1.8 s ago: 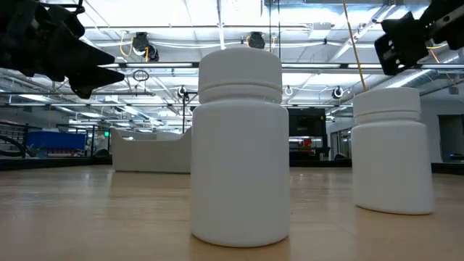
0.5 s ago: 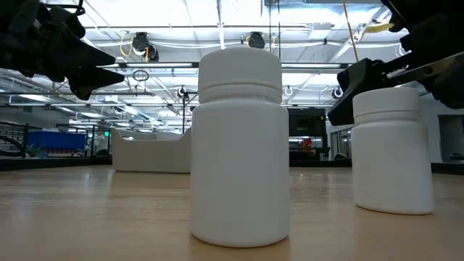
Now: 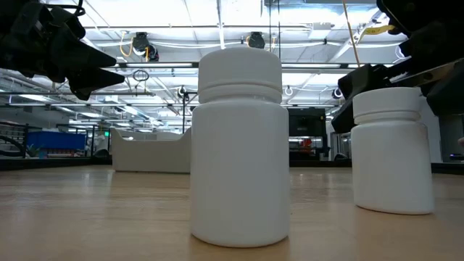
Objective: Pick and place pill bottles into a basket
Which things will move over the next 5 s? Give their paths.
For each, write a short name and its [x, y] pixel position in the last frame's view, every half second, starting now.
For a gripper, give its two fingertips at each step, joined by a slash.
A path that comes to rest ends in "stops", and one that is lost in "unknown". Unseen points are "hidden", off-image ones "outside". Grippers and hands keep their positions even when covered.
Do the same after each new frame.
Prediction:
white pill bottle: [392, 151] [387, 150] [347, 148] hidden hidden hidden hidden hidden hidden hidden hidden
robot's right gripper: [406, 118]/[329, 134] [370, 125]/[337, 132] [329, 123]/[309, 130] [244, 73]/[242, 82] [213, 68]/[216, 72] [198, 101]/[201, 103] [193, 119]/[196, 120] [194, 120]/[197, 121] [193, 117]/[196, 118] [194, 129]/[198, 130] [194, 130]/[197, 131]

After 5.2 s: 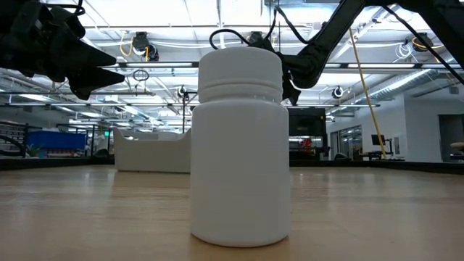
robot's left gripper: [124, 78]/[116, 62] [124, 78]/[116, 62] [124, 78]/[116, 62] [124, 78]/[116, 62] [124, 77]/[116, 60] [125, 73]/[118, 51] [130, 75]/[124, 52] [168, 63]/[159, 42] [213, 50]/[194, 13] [228, 25]/outside [250, 55]/outside
robot's right gripper: [194, 130]/[198, 131] [192, 122]/[197, 123] [216, 108]/[217, 111] [282, 65]/[282, 65] [347, 40]/[347, 40] [374, 50]/[374, 50] [372, 65]/[372, 65] stops

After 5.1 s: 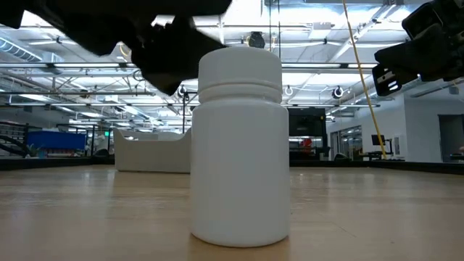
white pill bottle: [240, 148] [240, 148] [240, 148] [240, 148] [240, 148] [247, 149] [249, 145] [213, 124] [178, 102] [153, 111] [146, 134]
robot's left gripper: [246, 62]/[228, 6] [247, 71]/[231, 4] [245, 74]/outside [271, 98]/[262, 28] [268, 120]/[259, 72] [274, 106]/[273, 81] [271, 116]/[274, 107] [237, 72]/[241, 69] [187, 80]/[191, 79] [151, 101]/[157, 100] [151, 121]/[157, 121]

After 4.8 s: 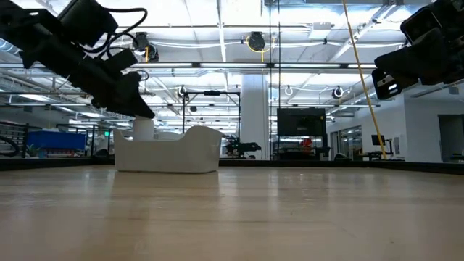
white pill bottle: [144, 129] [148, 141] [148, 148] stops
robot's left gripper: [148, 115]/[155, 114] [153, 130]/[160, 130] [156, 132]/[163, 131] [156, 131]/[165, 129] [158, 115]/[167, 111] [147, 91]/[147, 91] [121, 51]/[121, 51] [105, 64]/[105, 64] [103, 67]/[102, 66] stops
robot's right gripper: [373, 71]/[372, 72] [373, 71]/[372, 72] [373, 71]/[372, 72] [373, 71]/[372, 72] [373, 71]/[372, 72] [373, 71]/[372, 72] [371, 54]/[370, 55] [396, 15]/[395, 15] [371, 45]/[371, 45] stops

